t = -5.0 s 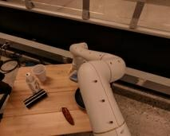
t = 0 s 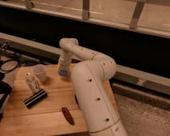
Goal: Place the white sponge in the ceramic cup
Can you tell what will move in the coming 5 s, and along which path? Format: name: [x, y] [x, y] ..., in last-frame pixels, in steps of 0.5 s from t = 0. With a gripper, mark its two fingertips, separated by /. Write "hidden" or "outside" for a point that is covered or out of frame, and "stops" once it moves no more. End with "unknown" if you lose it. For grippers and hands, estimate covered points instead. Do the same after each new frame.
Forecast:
bluish-white sponge: [64, 73] [62, 72] [59, 71] [57, 71] [55, 70] [52, 70] [50, 69] [47, 69] [45, 68] [43, 68] [40, 67]
robot's right gripper: [62, 73]/[64, 73] [54, 73]/[56, 73] [54, 70]/[56, 70] [52, 70]/[54, 70] [50, 69]/[52, 69] [48, 68]/[50, 68] [46, 68]/[48, 68] [45, 68]/[47, 68] [44, 69]/[46, 69] [43, 69]/[45, 69] [39, 69]/[41, 69]

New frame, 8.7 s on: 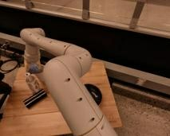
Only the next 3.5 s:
bluish-white sponge: [34, 68] [34, 68] [35, 68] [35, 68] [34, 68] [37, 67] [38, 67] [39, 67]
robot's right gripper: [30, 72]/[35, 71] [32, 70]/[37, 69] [31, 70]/[37, 69] [33, 70]/[35, 70] [33, 70]/[34, 70] [35, 69]/[37, 69] [32, 71]/[43, 69] [31, 71]/[48, 68]

